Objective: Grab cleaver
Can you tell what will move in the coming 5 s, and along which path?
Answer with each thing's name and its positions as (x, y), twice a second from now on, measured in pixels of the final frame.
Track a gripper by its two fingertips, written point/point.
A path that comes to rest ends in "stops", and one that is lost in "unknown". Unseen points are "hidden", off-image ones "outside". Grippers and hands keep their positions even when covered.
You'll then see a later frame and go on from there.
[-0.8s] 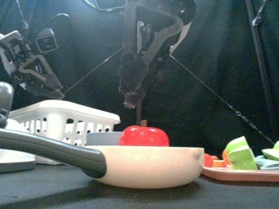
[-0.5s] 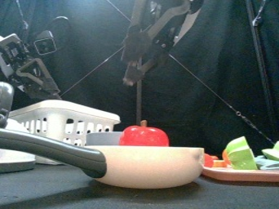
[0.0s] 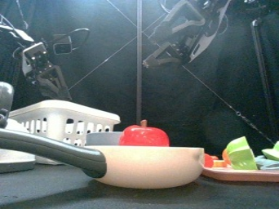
robot's left gripper: (68, 103)/(68, 97) (80, 111)/(77, 111) (84, 128)/(79, 132) (85, 143)/(78, 148) (90, 137)/(84, 140) (85, 117)/(84, 119) (80, 104)/(74, 103) (83, 127)/(74, 129) (82, 142)/(73, 145) (80, 148)/(70, 151) (79, 151)/(70, 155)
robot's right gripper: (155, 29)/(146, 56) (182, 16)/(169, 36) (197, 18)/(184, 38) (197, 19)/(184, 39) (198, 20)/(184, 40) (197, 20)/(184, 41) (197, 21)/(184, 41) stops

